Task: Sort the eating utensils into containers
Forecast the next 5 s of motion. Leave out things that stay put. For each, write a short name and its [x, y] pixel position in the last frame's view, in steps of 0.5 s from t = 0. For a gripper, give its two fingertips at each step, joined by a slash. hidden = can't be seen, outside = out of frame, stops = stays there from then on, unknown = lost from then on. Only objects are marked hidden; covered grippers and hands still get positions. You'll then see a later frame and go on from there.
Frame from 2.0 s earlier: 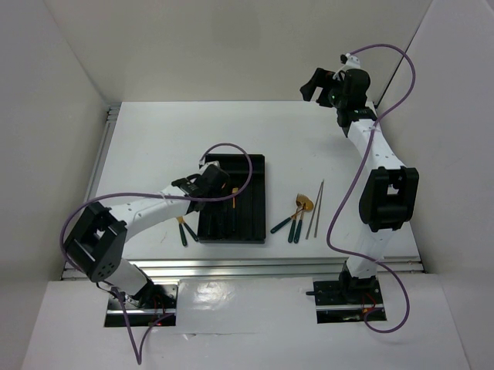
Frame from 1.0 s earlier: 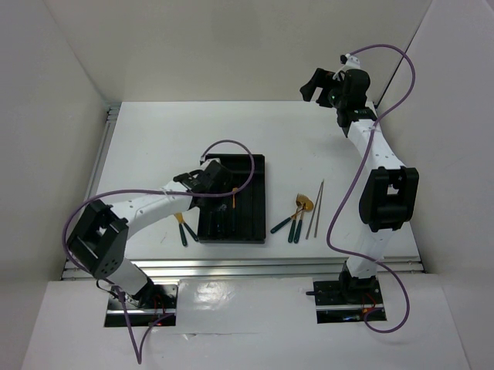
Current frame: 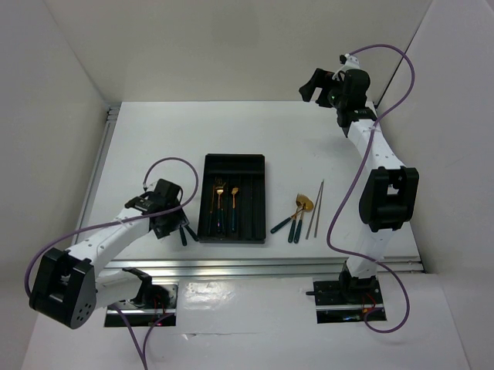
gold knife with dark green handle: [181, 221] [180, 221] [178, 221] [177, 221] [174, 221] [174, 221] [174, 221] [174, 221] [174, 221] [181, 213] [196, 197]
robot's left gripper: [170, 232]/[185, 225] [173, 240]/[184, 234] [178, 238]/[181, 237] [180, 235]/[180, 235] [176, 226]/[176, 226] [174, 229]/[178, 227] [174, 233]/[179, 229] [175, 236]/[181, 232] [179, 231]/[180, 231] [180, 226]/[181, 225] [197, 210]/[199, 209]

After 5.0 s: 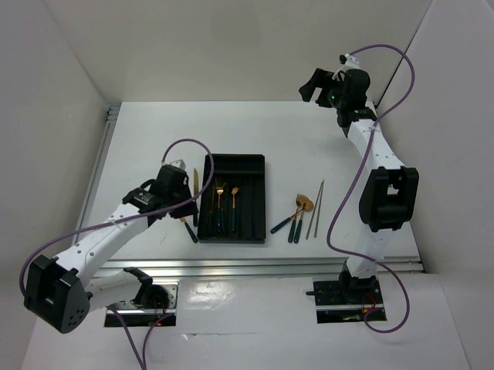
gold knife with dark green handle: [195, 197] [204, 199] [207, 203] [207, 207] stops
gold knife with dark green handle: [184, 220] [184, 220] [184, 220] [184, 220] [184, 220] [184, 220] [184, 220] [182, 221] [180, 223] [184, 204] [209, 192]
robot's left gripper: [195, 211]/[197, 210] [206, 212]/[208, 212] [204, 214]/[206, 214] [203, 214]/[206, 214] [195, 208]/[203, 206] [177, 217]/[186, 212] [183, 229]/[190, 224] [185, 228]/[187, 227] [182, 231]/[183, 230] [183, 212]/[184, 212] [207, 201]/[208, 201]

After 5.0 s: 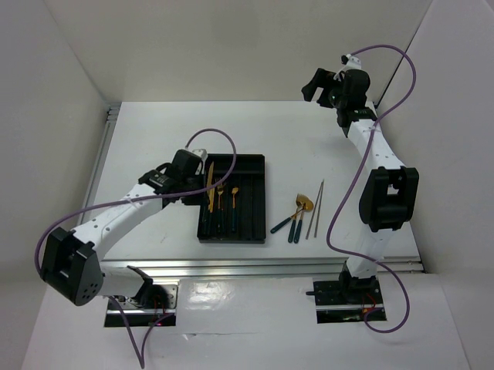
gold knife with dark green handle: [209, 192] [211, 199] [211, 205] [211, 208] stops
robot's left gripper: [207, 201]/[208, 201] [209, 207]/[210, 207] [207, 210]/[208, 210] [204, 212]/[210, 212] [200, 189]/[214, 187] [179, 189]/[196, 184] [174, 200]/[194, 192] stops
robot's right gripper: [304, 89]/[325, 94] [304, 89]/[326, 94] [304, 88]/[326, 93] [304, 88]/[325, 93] [298, 87]/[318, 91] [287, 107]/[308, 114] [278, 158]/[292, 164] [281, 189]/[298, 199] [281, 211]/[296, 222] [279, 216]/[292, 226] [280, 217]/[292, 226]

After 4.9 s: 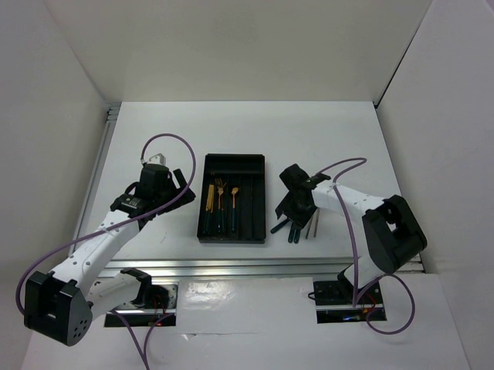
small gold spoon with dark green handle: [289, 219] [289, 219] [288, 215] [265, 191] [243, 190] [231, 201] [231, 205] stops
robot's right gripper: [280, 218]/[293, 228] [280, 218]/[290, 225] [286, 220]/[286, 220] [278, 193]/[280, 194] [235, 204]/[238, 204] [232, 208]/[235, 208] [231, 212]/[237, 213] [231, 199]/[242, 200] [278, 195]/[286, 198] [289, 210]/[297, 212] [292, 213]/[296, 215]

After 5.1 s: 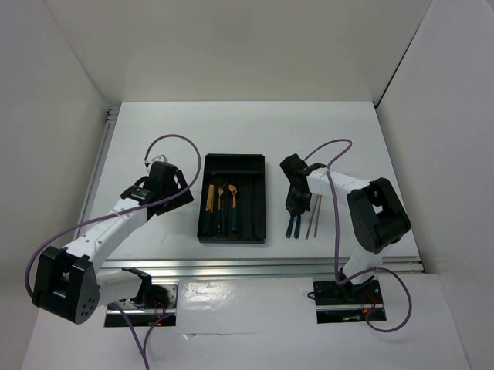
large gold fork with dark green handle: [293, 214] [287, 198] [253, 187] [227, 193] [222, 200] [222, 204] stops
large gold spoon with dark green handle: [299, 214] [299, 212] [299, 212] [299, 212] [299, 212] [299, 212] [299, 212] [299, 212] [299, 212] [300, 211] [292, 201]
robot's right gripper: [293, 214]/[295, 214] [288, 202]/[288, 202] [259, 175]/[259, 175] [227, 198]/[227, 198] [222, 200]/[222, 200] [221, 205]/[225, 205] [216, 200]/[228, 201] [268, 175]/[279, 178] [292, 208]/[303, 212] [296, 215]/[304, 217] [295, 211]/[297, 211]

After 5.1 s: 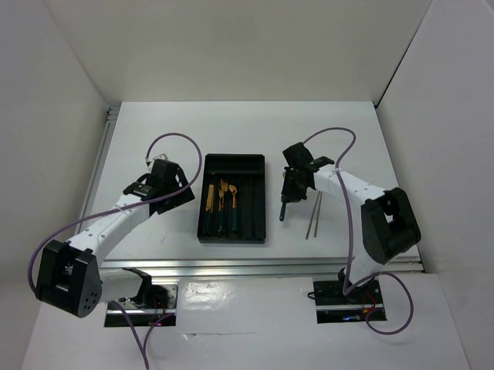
large gold spoon with dark green handle: [286, 194] [239, 190] [234, 196] [233, 200] [233, 203] [232, 206] stops
robot's left gripper: [172, 205]/[191, 196] [173, 205]/[192, 196] [172, 204]/[191, 196] [171, 205]/[190, 197] [171, 206]/[190, 197] [171, 206]/[190, 197] [171, 206]/[190, 197] [171, 206]/[190, 197] [173, 205]/[192, 196] [175, 204]/[194, 195] [183, 201]/[202, 195]
robot's right gripper: [284, 200]/[286, 201] [239, 191]/[241, 192] [234, 199]/[236, 199] [232, 201]/[234, 201] [233, 205]/[235, 205] [232, 207]/[235, 208] [229, 209]/[240, 211] [232, 189]/[247, 190] [297, 198]/[305, 201] [306, 216]/[313, 218] [306, 218]/[313, 220]

